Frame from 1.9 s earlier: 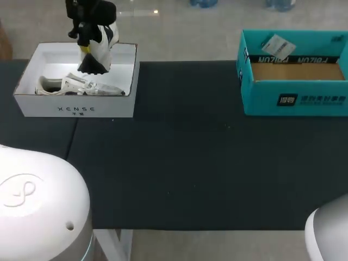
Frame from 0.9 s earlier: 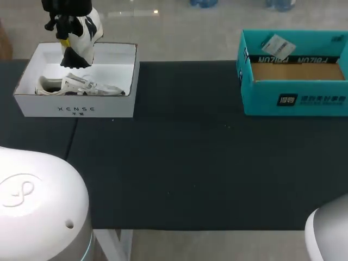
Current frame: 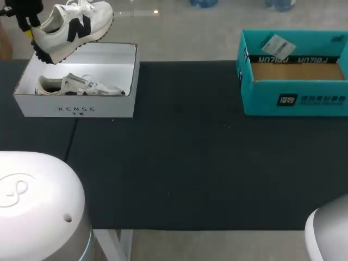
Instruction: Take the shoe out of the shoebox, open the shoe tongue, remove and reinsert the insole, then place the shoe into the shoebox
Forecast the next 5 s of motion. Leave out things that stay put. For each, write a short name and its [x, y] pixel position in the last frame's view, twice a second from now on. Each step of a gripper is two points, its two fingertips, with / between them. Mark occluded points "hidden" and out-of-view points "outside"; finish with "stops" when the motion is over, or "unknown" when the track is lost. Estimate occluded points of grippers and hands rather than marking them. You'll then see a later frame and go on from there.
white sneaker with black logo: [71, 30] [70, 34] [70, 39] [70, 43] [73, 48] [80, 52] [83, 59] [84, 68] [85, 71] stops
robot's left gripper: [35, 36]/[33, 37] [24, 36]/[22, 36] [21, 36]/[20, 36] [22, 28]/[21, 27] [27, 32]/[26, 32] [40, 35]/[38, 35] [45, 44]/[43, 43] [48, 57]/[47, 57] [54, 55]/[42, 52] [54, 45]/[31, 41] [42, 55]/[18, 51]

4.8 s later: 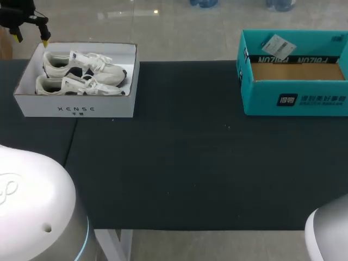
white sneaker with black logo: [79, 90] [79, 90] [79, 90] [79, 90] [79, 88] [77, 75] [80, 65] [97, 67] [146, 122] [175, 150] [188, 156]
robot's left gripper: [46, 46]/[22, 42] [42, 73]/[17, 69] [48, 82]/[23, 80] [52, 84]/[27, 83] [46, 87]/[35, 86] [43, 81]/[41, 81] [34, 54]/[31, 54] [51, 57]/[49, 57] [96, 103]/[94, 102] [126, 134]/[124, 134] [148, 137]/[146, 136]

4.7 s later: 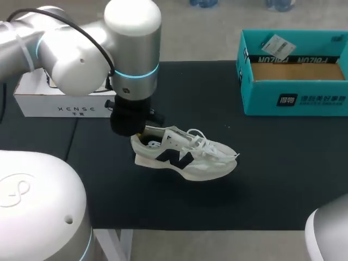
white sneaker with black logo: [184, 155] [191, 157] [198, 158] [202, 159] stops
robot's left gripper: [135, 136]/[133, 135] [153, 138]/[151, 138] [159, 145]/[157, 144] [169, 136]/[150, 133] [144, 114]/[114, 117] [132, 113]/[103, 120] [110, 127]/[83, 139] [110, 132]/[90, 156] [111, 132]/[94, 159] [108, 138]/[98, 165] [122, 144]/[122, 170]

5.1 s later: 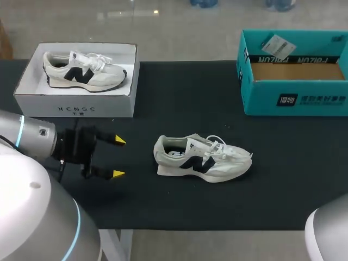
robot's left gripper: [124, 147]/[123, 173] [130, 146]/[127, 169] [142, 148]/[136, 170] [146, 149]/[140, 171] [154, 148]/[148, 170] [163, 149]/[158, 171] [168, 151]/[163, 173] stops
robot's right gripper: outside outside outside outside outside outside outside outside outside [302, 102]/[336, 103] [242, 105]/[275, 108]

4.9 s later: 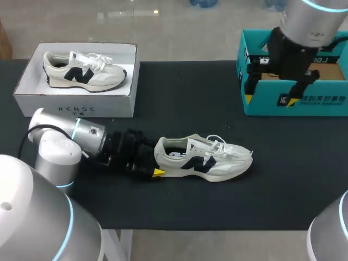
robot's right gripper: [250, 102]/[284, 105] [214, 116]/[246, 118] [210, 117]/[242, 119] [192, 131]/[223, 134] [177, 140]/[206, 140] [179, 148]/[208, 147] [187, 152]/[211, 151] [209, 149]/[213, 150] [204, 145]/[215, 145] [216, 141]/[218, 141] [225, 142]/[226, 142]

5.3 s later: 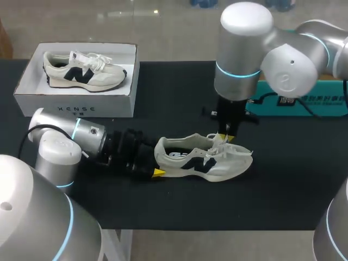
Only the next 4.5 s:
robot's right gripper: [224, 140]/[227, 141] [213, 128]/[236, 129] [201, 119]/[228, 111] [202, 121]/[218, 105] [200, 121]/[203, 100] [197, 125]/[198, 112] [188, 132]/[188, 132] [187, 146]/[187, 146] [195, 149]/[195, 149] [200, 145]/[200, 145]

